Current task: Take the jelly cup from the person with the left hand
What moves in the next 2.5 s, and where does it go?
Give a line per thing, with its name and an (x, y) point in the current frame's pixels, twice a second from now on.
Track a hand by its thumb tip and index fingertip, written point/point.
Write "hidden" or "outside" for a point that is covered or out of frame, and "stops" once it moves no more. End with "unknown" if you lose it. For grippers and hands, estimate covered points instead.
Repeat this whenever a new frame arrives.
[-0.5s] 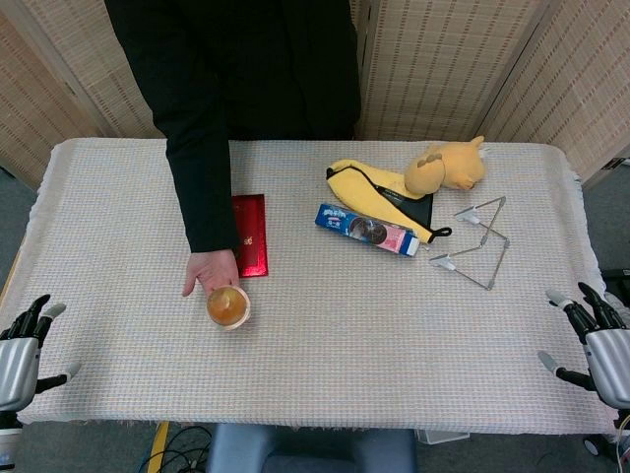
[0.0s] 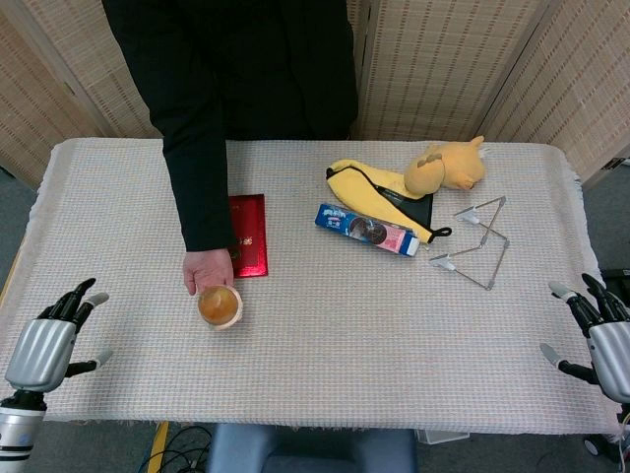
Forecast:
orange jelly cup: (219, 306) (224, 305) (227, 305) (227, 299) (215, 306) (180, 320)
left robot hand: (111, 352)/(108, 296) (181, 344)/(207, 287) (210, 333)/(234, 281) (219, 316)/(236, 276) (209, 327)/(223, 286) (176, 341)/(190, 301)
right robot hand: (541, 345)/(549, 284) (544, 347)/(553, 286) (550, 349)/(561, 287) (554, 350)/(566, 289) (554, 349)/(566, 288) (549, 349)/(560, 288)
human hand: (192, 294)/(210, 314) (194, 289)/(215, 313) (196, 286)/(218, 312) (200, 284)/(220, 310) (206, 287)/(225, 312) (211, 286)/(227, 311)

